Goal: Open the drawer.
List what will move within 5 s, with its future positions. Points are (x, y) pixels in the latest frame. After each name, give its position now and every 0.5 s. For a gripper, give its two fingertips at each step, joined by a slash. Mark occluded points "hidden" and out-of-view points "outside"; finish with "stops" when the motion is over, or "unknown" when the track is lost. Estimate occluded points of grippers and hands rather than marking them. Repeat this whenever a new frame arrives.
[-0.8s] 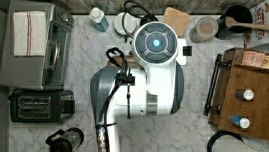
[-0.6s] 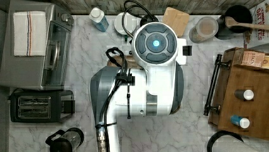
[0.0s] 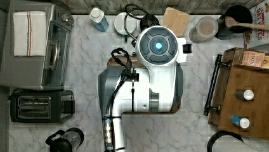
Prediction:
wooden drawer with black handle: (243, 93) (243, 93) (243, 93) (243, 93) (243, 93) (243, 93) (243, 93) (243, 93) (243, 93) (242, 93) (235, 92)
gripper: (159, 64)/(141, 48) (176, 65)/(156, 55) (204, 74)/(185, 64) (225, 80)/(206, 70) (228, 84)/(208, 76) (230, 80)/(209, 76) (222, 83)/(203, 78) (219, 84)/(201, 78) (216, 85)/(199, 79) (214, 88)/(198, 81) (206, 86)/(190, 80)

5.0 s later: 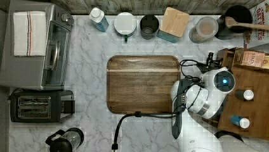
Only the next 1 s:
wooden drawer with black handle: (235, 92) (219, 88) (209, 86)
gripper: (206, 86)/(190, 80) (187, 82)/(171, 77) (174, 79)/(159, 73)

